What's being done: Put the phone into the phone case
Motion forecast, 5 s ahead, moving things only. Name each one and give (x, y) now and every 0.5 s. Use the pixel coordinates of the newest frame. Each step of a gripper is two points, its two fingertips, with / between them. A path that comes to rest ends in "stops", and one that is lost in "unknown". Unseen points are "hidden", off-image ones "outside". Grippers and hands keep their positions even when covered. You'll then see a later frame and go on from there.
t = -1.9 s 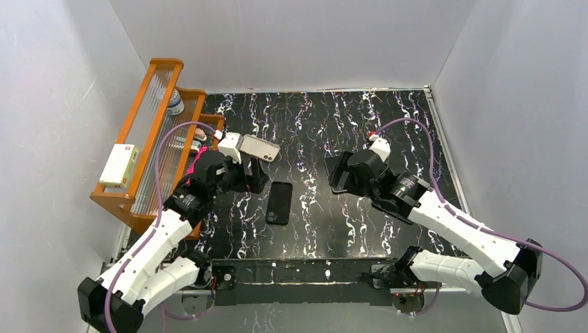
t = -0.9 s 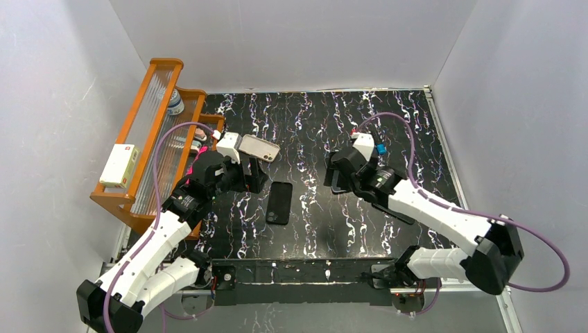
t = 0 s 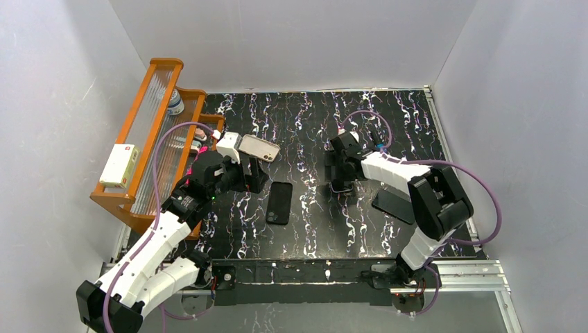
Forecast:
black phone with light rim: (338, 175) (338, 174) (338, 176) (336, 189) (337, 201) (337, 206) (333, 207) (324, 206) (310, 205) (296, 203) (291, 204)
black phone case: (279, 202) (279, 202) (279, 202) (279, 202) (279, 202) (289, 204) stops
robot's left gripper: (242, 170)/(267, 175) (242, 170)/(267, 174) (245, 175)/(269, 177) (257, 186)/(275, 185) (263, 203)/(276, 202) (275, 209)/(283, 208) (283, 215)/(292, 213) (276, 209)/(286, 204) (261, 194)/(276, 186) (245, 184)/(269, 175) (239, 186)/(264, 179)
robot's right gripper: (330, 179)/(353, 179) (327, 177)/(350, 176) (329, 178)/(348, 177) (327, 192)/(346, 192) (329, 205)/(348, 207) (328, 207)/(347, 210) (324, 208)/(343, 211) (315, 207)/(332, 211) (304, 205)/(321, 208) (285, 204)/(303, 205) (281, 205)/(299, 207)

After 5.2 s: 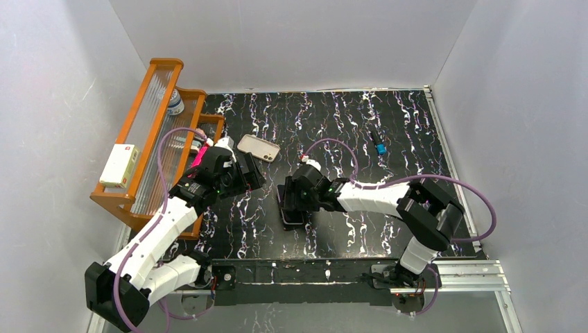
robot's left gripper: (239, 187)/(264, 180) (239, 192)/(263, 185) (252, 200)/(268, 195) (268, 205)/(276, 202) (276, 210)/(282, 207) (280, 209)/(284, 207) (282, 208)/(284, 206) (281, 207)/(284, 206) (279, 208)/(282, 206) stops
robot's right gripper: (281, 206)/(299, 207) (281, 205)/(303, 207) (288, 199)/(304, 199) (304, 200)/(315, 201) (301, 207)/(310, 208) (301, 215)/(314, 215) (294, 223)/(308, 221) (292, 226)/(306, 222) (297, 225)/(307, 222) (297, 225)/(310, 221) (296, 227)/(311, 220)

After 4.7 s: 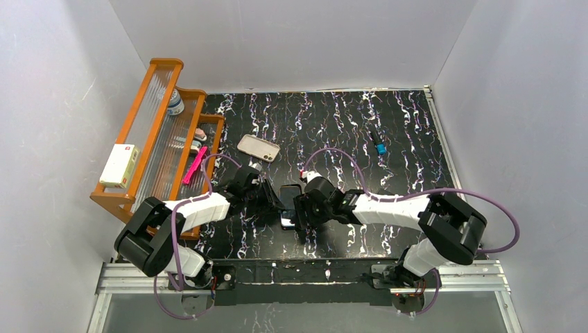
black phone with light rim: (291, 206) (291, 206) (291, 206) (291, 206) (292, 205) (292, 205) (292, 205) (291, 204) (293, 200) (296, 192) (297, 188)
black phone case: (292, 206) (292, 206) (292, 206) (292, 206) (292, 206) (292, 206) (292, 206) (291, 205) (293, 200) (296, 192) (297, 188)
robot's left gripper: (278, 209)/(283, 207) (277, 210)/(283, 207) (277, 210)/(285, 206) (277, 210)/(283, 207) (279, 208)/(284, 206) (281, 206)/(284, 205) (281, 207)/(285, 205) (281, 207)/(284, 205) (279, 208)/(289, 203) (280, 187)/(296, 181) (289, 174)/(296, 173)
robot's right gripper: (296, 224)/(312, 219) (295, 228)/(311, 220) (302, 225)/(307, 222) (300, 227)/(313, 221) (305, 207)/(316, 207) (297, 206)/(306, 208) (294, 205)/(302, 208) (293, 205)/(298, 207) (297, 208)/(298, 208) (302, 195)/(303, 195) (304, 192)/(304, 192)

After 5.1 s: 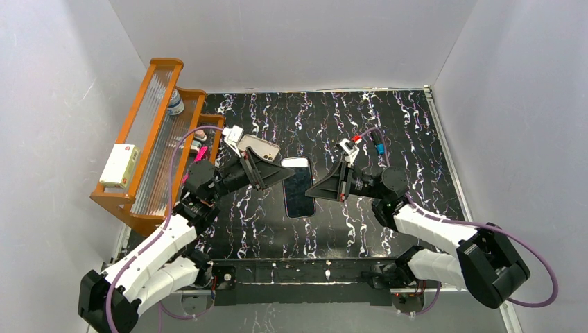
black phone with light rim: (298, 188) (300, 187) (298, 188) (296, 179) (298, 170) (298, 172) (299, 169) (299, 168) (298, 169) (295, 178) (291, 186)
black phone case: (298, 188) (300, 187) (298, 188) (296, 179) (298, 170) (298, 172) (299, 169) (299, 168) (298, 169) (295, 178) (291, 186)
robot's left gripper: (291, 170)/(295, 170) (292, 164)/(292, 163) (290, 166)/(291, 165) (284, 171)/(290, 167) (283, 178)/(289, 174) (286, 179)/(286, 179) (285, 182)/(287, 180) (285, 184)/(290, 178) (287, 184)/(287, 184) (279, 190)/(286, 185) (282, 183)/(288, 178)
robot's right gripper: (304, 191)/(304, 191) (306, 190)/(305, 190) (304, 191)/(303, 191) (301, 182)/(301, 182) (303, 173)/(303, 173) (304, 176)/(304, 177) (302, 176)/(302, 177) (304, 170)/(304, 171) (304, 168)/(304, 172) (301, 178)/(301, 180) (296, 186)/(296, 187)

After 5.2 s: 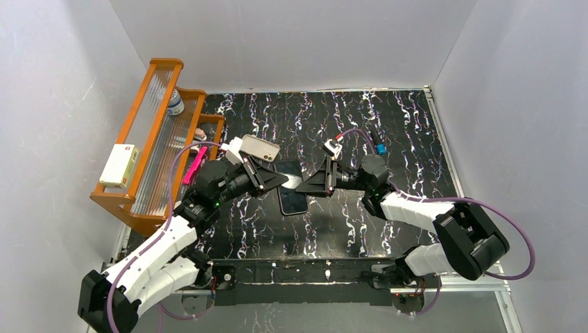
black phone with light rim: (290, 188) (289, 186) (288, 187) (288, 187) (288, 187) (289, 189) (293, 192) (293, 190) (300, 179) stops
black phone case: (290, 188) (289, 186) (288, 187) (288, 187) (288, 187) (289, 189) (293, 192) (293, 190) (300, 179) stops
robot's left gripper: (286, 178)/(287, 177) (285, 176)/(285, 175) (284, 176)/(285, 176) (283, 177)/(284, 176) (280, 176)/(282, 175) (283, 181)/(284, 180) (291, 184)/(292, 183) (287, 190)/(293, 184) (287, 191)/(290, 187) (287, 193)/(288, 193) (282, 197)/(287, 194)
robot's right gripper: (296, 188)/(296, 189) (299, 195)/(299, 200) (301, 202)/(302, 206) (299, 202)/(299, 206) (299, 205)/(299, 206) (300, 203)/(301, 208) (299, 200)/(301, 202) (298, 195)/(299, 196) (304, 185)/(304, 185) stops

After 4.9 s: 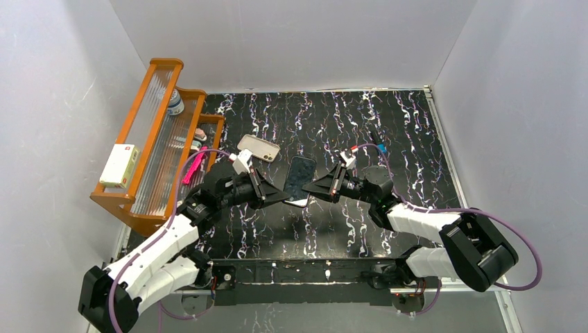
black phone with light rim: (299, 181) (296, 191) (297, 196) (298, 192) (312, 178) (319, 174) stops
black phone case: (299, 181) (296, 191) (297, 196) (298, 192) (312, 178) (319, 174) stops
robot's left gripper: (285, 195)/(286, 194) (275, 195)/(285, 189) (280, 193)/(281, 193) (271, 197)/(285, 192) (263, 192)/(285, 194) (258, 195)/(280, 201) (257, 193)/(279, 200) (256, 191)/(278, 199) (250, 181)/(276, 187) (257, 156)/(276, 158) (271, 147)/(281, 148)
robot's right gripper: (303, 187)/(303, 188) (301, 196)/(301, 197) (302, 201)/(303, 202) (304, 198)/(304, 199) (314, 180)/(315, 180) (324, 177)/(325, 178) (326, 178)/(327, 179) (327, 173)/(334, 177) (334, 169)/(354, 177) (340, 170)/(360, 179) (342, 175)/(360, 183)

